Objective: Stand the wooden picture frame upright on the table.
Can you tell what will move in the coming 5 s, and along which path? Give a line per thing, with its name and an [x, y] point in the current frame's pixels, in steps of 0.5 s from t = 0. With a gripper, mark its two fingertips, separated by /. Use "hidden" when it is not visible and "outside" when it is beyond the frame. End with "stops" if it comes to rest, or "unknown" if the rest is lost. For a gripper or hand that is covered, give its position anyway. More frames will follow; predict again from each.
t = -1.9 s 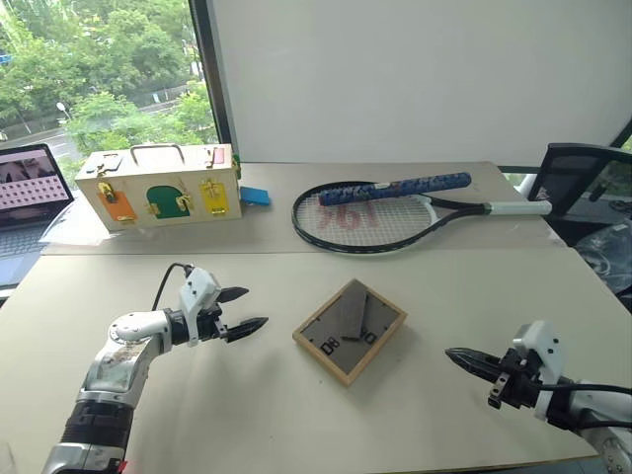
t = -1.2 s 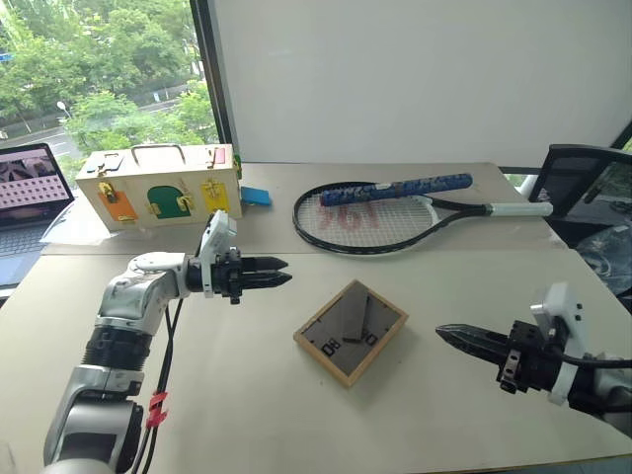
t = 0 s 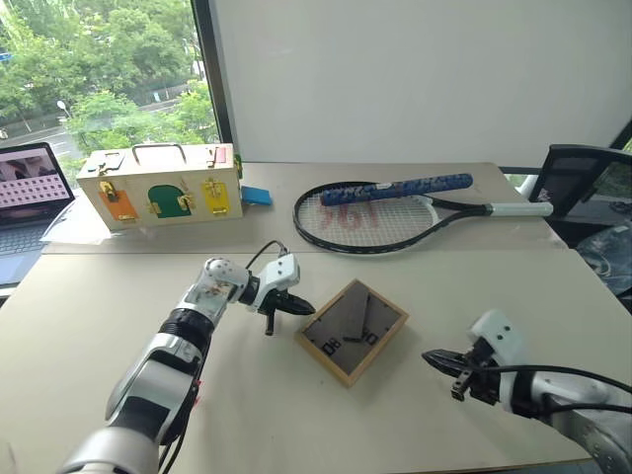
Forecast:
wooden picture frame: [351, 332] [338, 334] [325, 337] [317, 340] [322, 338] [327, 336] [327, 336] [327, 336] [331, 336] [332, 338] [329, 330]
left gripper: [316, 312]/[312, 308] [304, 328]/[300, 324] [291, 345]/[288, 341] [282, 357]/[279, 354] [287, 349]/[284, 345] [292, 340]/[289, 336] [264, 330]/[261, 327] [280, 342]/[267, 349] [314, 343]/[293, 354] [318, 352]/[303, 359] [311, 347]/[301, 353]
right gripper: [422, 355]/[426, 353] [393, 342]/[397, 339] [365, 329]/[368, 326] [344, 319]/[347, 316] [354, 343]/[357, 340] [365, 367]/[368, 363] [401, 341]/[404, 338] [395, 327]/[398, 324] [370, 332]/[372, 328] [363, 333]/[365, 328] [366, 323]/[369, 319]

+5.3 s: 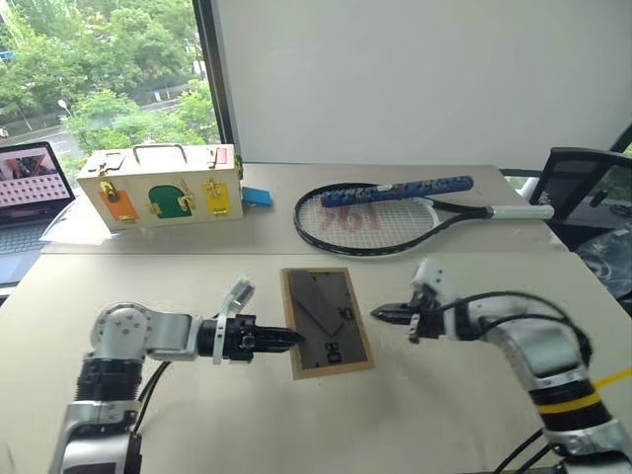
wooden picture frame: [326, 321] [332, 317] [343, 315] [344, 301] [347, 291] [355, 295] [351, 293] [341, 265] [346, 243] [338, 274] [335, 278]
left gripper: [305, 339]/[296, 344] [308, 335]/[300, 339] [316, 333]/[308, 337] [316, 318]/[308, 323] [318, 306]/[309, 314] [325, 310]/[316, 317] [318, 307]/[309, 310] [289, 295]/[280, 279] [273, 293]/[258, 268] [270, 290]/[252, 264] [270, 294]/[253, 267]
right gripper: [370, 313]/[373, 310] [354, 309]/[362, 286] [337, 328]/[344, 286] [375, 308]/[384, 261] [403, 251]/[415, 236] [378, 230]/[382, 268] [365, 253]/[376, 276] [355, 263]/[365, 272] [346, 281]/[357, 274] [335, 310]/[346, 305] [330, 326]/[340, 313]

